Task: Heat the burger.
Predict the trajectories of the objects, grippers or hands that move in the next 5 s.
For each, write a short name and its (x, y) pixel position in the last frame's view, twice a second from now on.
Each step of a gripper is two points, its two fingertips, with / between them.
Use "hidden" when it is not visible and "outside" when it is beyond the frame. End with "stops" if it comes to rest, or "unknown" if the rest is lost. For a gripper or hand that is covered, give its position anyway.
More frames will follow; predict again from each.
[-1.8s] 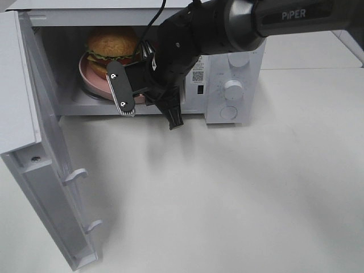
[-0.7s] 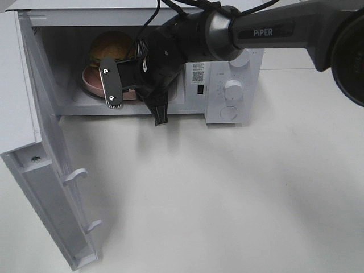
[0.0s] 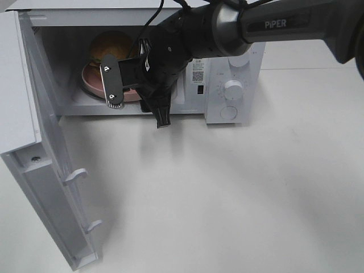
right gripper: (142, 63)/(143, 108) (153, 59)/(154, 112) (163, 55)/(165, 115) (185, 60)/(183, 129) (214, 71)/(204, 146) (259, 79)/(243, 152) (297, 91)/(276, 162) (345, 108)/(321, 181) outside outside outside

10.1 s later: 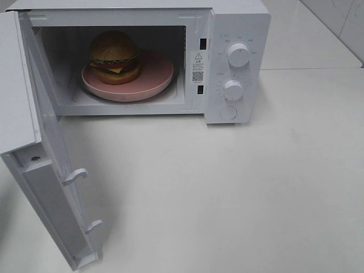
white microwave door: (40, 135) (40, 135) (40, 135) (65, 122) (100, 101) (113, 86) (115, 76) (115, 71) stops
left gripper: outside outside outside (40, 109)/(43, 116) (73, 93)/(77, 100) (106, 78)/(110, 85) (136, 53)/(140, 59) (154, 44)/(158, 50) (163, 51)/(168, 56) (172, 59)/(178, 63) (153, 71)/(196, 84)

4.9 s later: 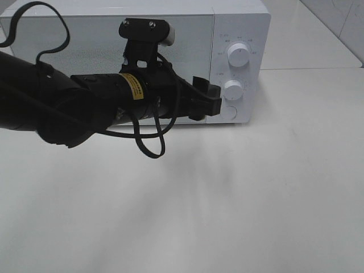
left gripper: (159, 69)/(200, 80) (127, 76)/(179, 101) (61, 79)/(113, 109) outside outside outside outside outside outside outside outside

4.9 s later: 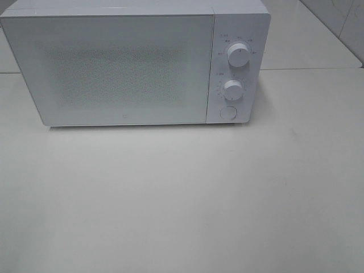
right gripper: outside outside outside outside outside (349, 57)/(363, 63) (328, 69)/(363, 77) (290, 83)/(340, 89) (246, 94)/(303, 97) (226, 95)/(278, 96) (218, 84)/(264, 85)

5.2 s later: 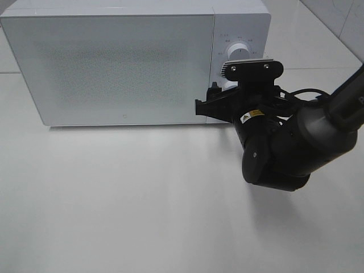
right gripper: (214, 84)/(259, 85) (215, 81)/(259, 82) (214, 85)/(255, 86) (220, 87)/(246, 88) (224, 86)/(242, 90) (225, 84)/(240, 94) (230, 80)/(235, 98) (233, 80)/(232, 99) (234, 80)/(230, 100) stops

